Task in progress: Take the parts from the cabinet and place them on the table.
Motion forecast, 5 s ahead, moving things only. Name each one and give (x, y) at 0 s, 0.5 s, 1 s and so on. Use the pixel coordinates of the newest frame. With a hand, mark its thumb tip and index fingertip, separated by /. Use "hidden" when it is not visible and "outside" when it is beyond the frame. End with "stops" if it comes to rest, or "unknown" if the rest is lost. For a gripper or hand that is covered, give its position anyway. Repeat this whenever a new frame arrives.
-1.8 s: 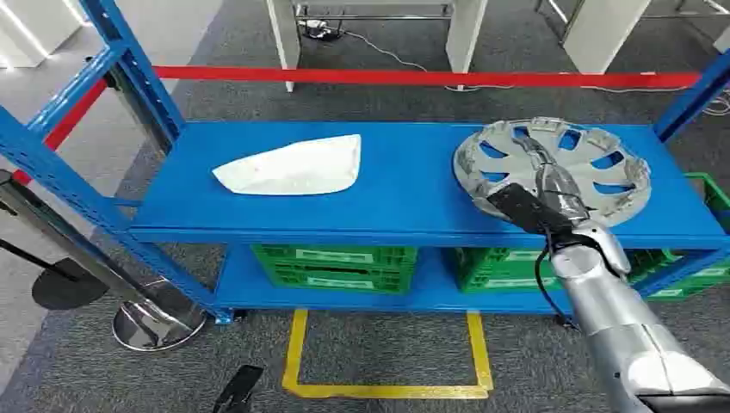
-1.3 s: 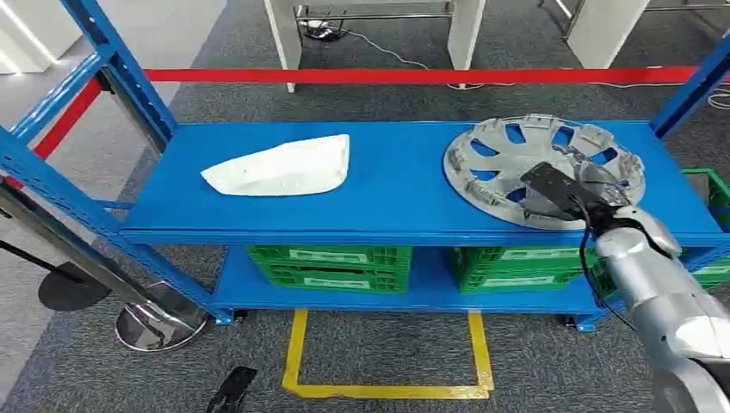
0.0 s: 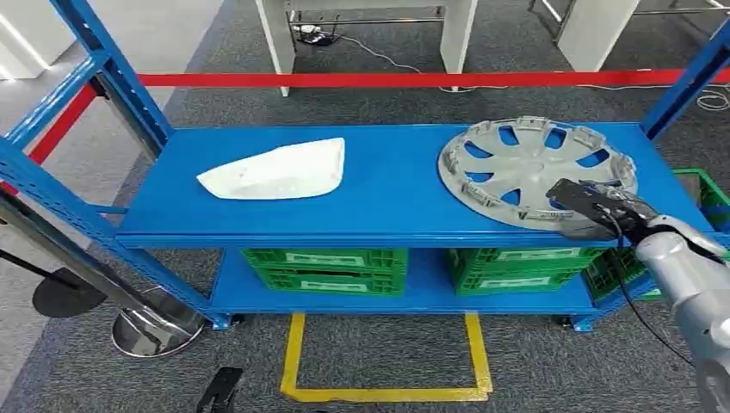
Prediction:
grey wheel cover: (537, 173) (556, 177) (538, 173) (563, 186) (538, 204) (561, 229) (549, 227) (568, 230) (569, 231) (569, 233) (555, 229)
right robot hand: (561, 232)/(579, 185) (564, 235)/(583, 187) (550, 204)/(579, 162) (584, 209)/(587, 159) (587, 213)/(592, 165) (595, 224)/(585, 175) (589, 232)/(579, 183) (595, 236)/(579, 183) (535, 263)/(538, 204) (475, 290)/(496, 225) (436, 325)/(456, 258)

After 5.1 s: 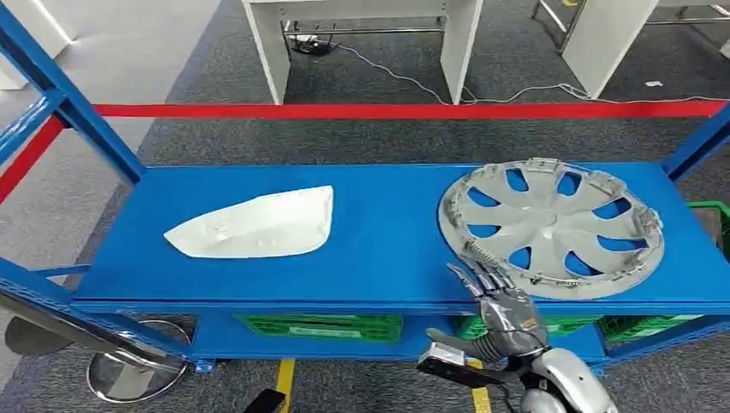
grey wheel cover: (551, 228) (575, 233) (572, 229) (568, 225) (568, 221) (578, 218) (589, 215) (611, 217) (638, 221) (624, 216) (579, 214)
right robot hand: (429, 332)/(448, 265) (449, 333)/(464, 268) (471, 318)/(487, 252) (492, 302)/(509, 236) (515, 288)/(533, 223) (547, 281)/(564, 227) (579, 274)/(595, 231) (611, 274)/(624, 247) (628, 284)/(631, 267) (610, 297)/(603, 276) (579, 315)/(566, 300)

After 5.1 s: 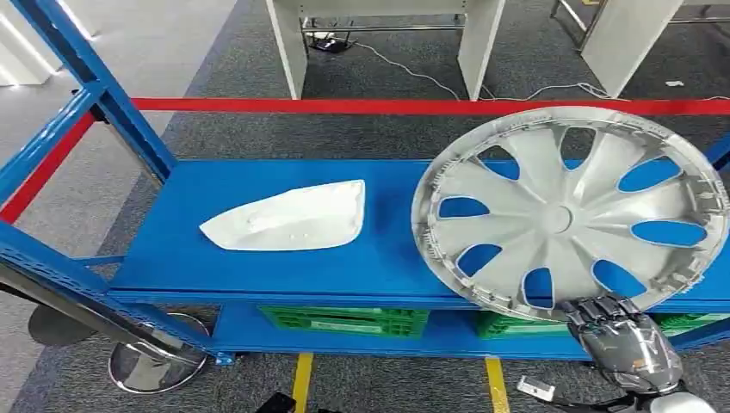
grey wheel cover: (570, 213) (562, 214) (537, 204) (487, 205) (458, 198) (466, 193) (495, 196) (525, 199) (577, 204) (630, 209) (667, 212)
right robot hand: (573, 318)/(559, 305) (568, 324)/(553, 311) (530, 319)/(518, 307) (490, 327)/(478, 314) (461, 331)/(451, 316) (453, 332)/(447, 315) (467, 342)/(464, 324) (481, 351)/(480, 333) (503, 355)/(511, 338) (524, 360)/(542, 344) (538, 362)/(564, 347)

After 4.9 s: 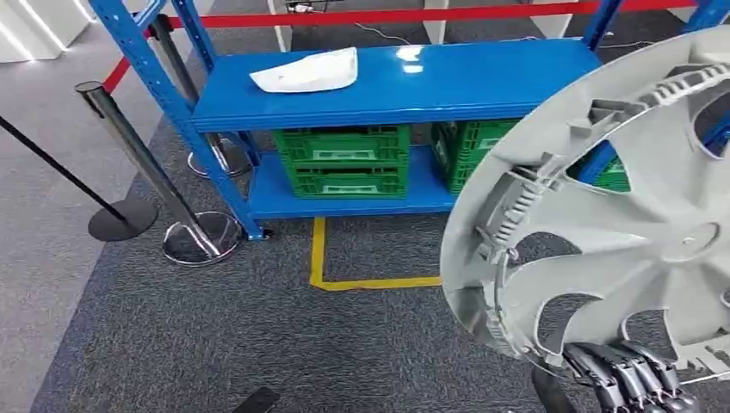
grey wheel cover: (672, 213) (649, 204) (639, 200) (623, 199) (623, 204) (625, 205) (626, 205) (639, 212) (650, 217) (646, 215) (640, 213)
right robot hand: (541, 363)/(567, 348) (528, 357)/(551, 342) (518, 353)/(541, 339) (513, 353)/(534, 340) (512, 355)/(532, 341) (512, 355)/(532, 341) (513, 356)/(535, 342) (520, 359)/(544, 345) (525, 363)/(551, 348) stops

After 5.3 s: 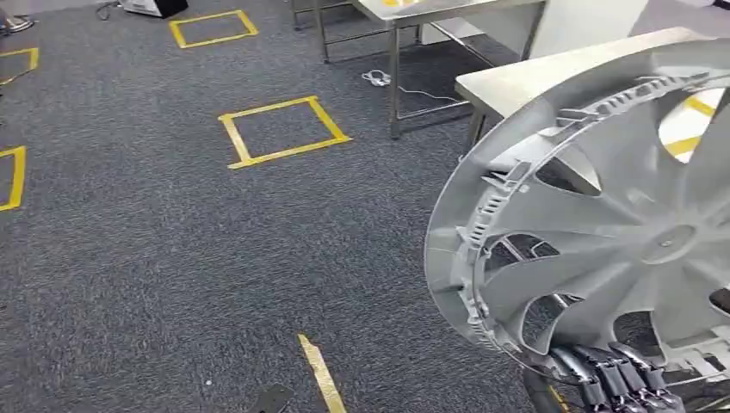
grey wheel cover: (652, 218) (651, 221) (649, 224) (638, 225) (639, 226) (635, 226) (636, 223) (638, 220) (663, 221) (666, 225) (679, 228)
right robot hand: (529, 364)/(553, 350) (532, 365)/(555, 352) (534, 367)/(556, 353) (532, 367)/(553, 355) (532, 366)/(553, 351) (532, 366)/(552, 353) (534, 366)/(554, 352) (537, 365)/(557, 350) (544, 361)/(566, 347) (547, 361)/(569, 346) (555, 351)/(581, 333)
human hand on the left: outside outside outside outside outside outside outside (687, 43)/(676, 44) (622, 22)/(602, 19) (584, 29)/(568, 26) (493, 19)/(478, 17)

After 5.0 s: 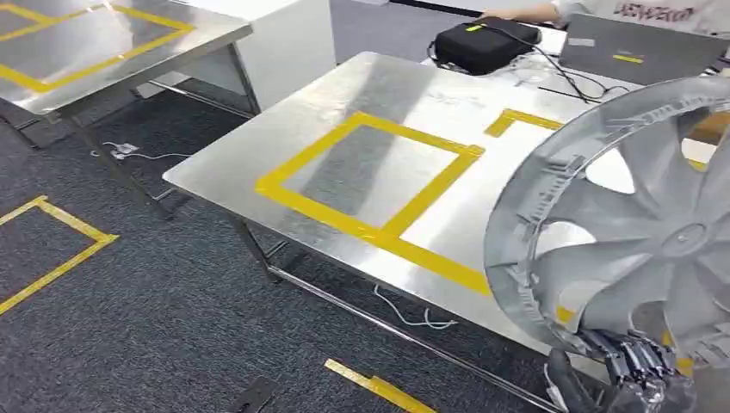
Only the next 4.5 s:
grey wheel cover: (679, 228) (679, 251) (657, 219) (513, 228) (485, 228) (475, 223) (482, 207) (477, 181) (473, 156) (470, 140)
right robot hand: (555, 351)/(581, 333) (623, 341)/(631, 315) (626, 314)/(630, 285) (545, 310)/(542, 268) (490, 330)/(506, 266) (468, 348)/(487, 275) outside outside outside outside
human hand on the left: (493, 19)/(478, 17) (484, 18)/(469, 15) (460, 22)/(445, 18) (465, 17)/(451, 15) (459, 17)/(444, 14) (447, 15)/(432, 11) (451, 13)/(436, 9) outside outside outside
human hand on the right: outside outside outside outside outside (700, 57)/(721, 60) (695, 51)/(715, 56) (687, 40)/(707, 44) (680, 29)/(699, 33) (675, 22)/(695, 26)

